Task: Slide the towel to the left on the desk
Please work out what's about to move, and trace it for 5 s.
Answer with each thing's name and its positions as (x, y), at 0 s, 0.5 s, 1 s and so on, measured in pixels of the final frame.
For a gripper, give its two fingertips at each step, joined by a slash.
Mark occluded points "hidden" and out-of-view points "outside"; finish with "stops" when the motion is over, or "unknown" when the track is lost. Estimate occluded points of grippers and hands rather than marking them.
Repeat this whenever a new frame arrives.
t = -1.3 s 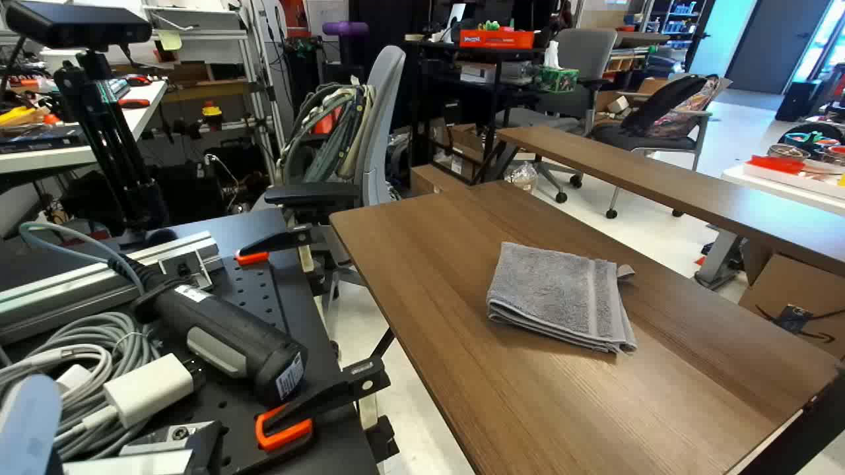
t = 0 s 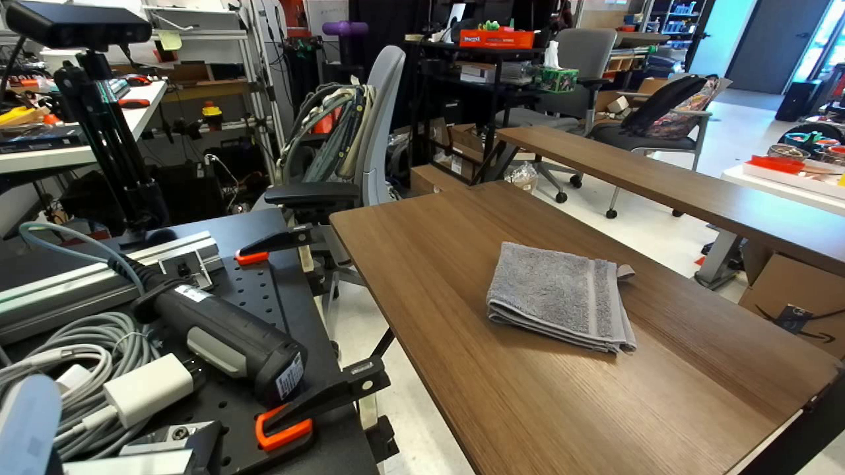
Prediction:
gripper: outside outside outside outside outside outside/(373, 3) (492, 48)/(451, 48) (550, 100)/(505, 90) (543, 188)/(504, 166) (552, 244)/(514, 215) (576, 274)/(538, 241)

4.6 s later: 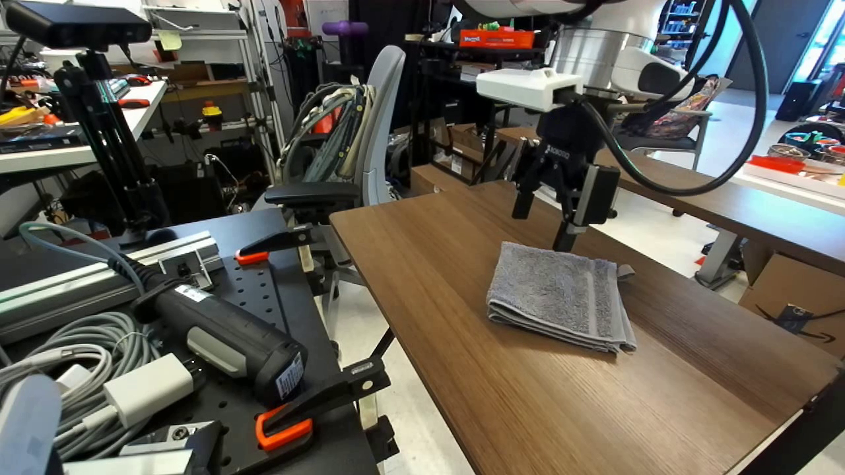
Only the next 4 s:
gray folded towel: (558, 297) (558, 297) (558, 297) (549, 290) (539, 282) (516, 263) (496, 249) (480, 241) (464, 232)
gripper: (559, 249)/(520, 220) (577, 280)/(539, 247) (577, 306)/(539, 272) (574, 311)/(535, 282) (553, 297)/(513, 279) (531, 274)/(491, 263) (513, 258)/(473, 252) (496, 247)/(459, 243) (483, 228)/(446, 226)

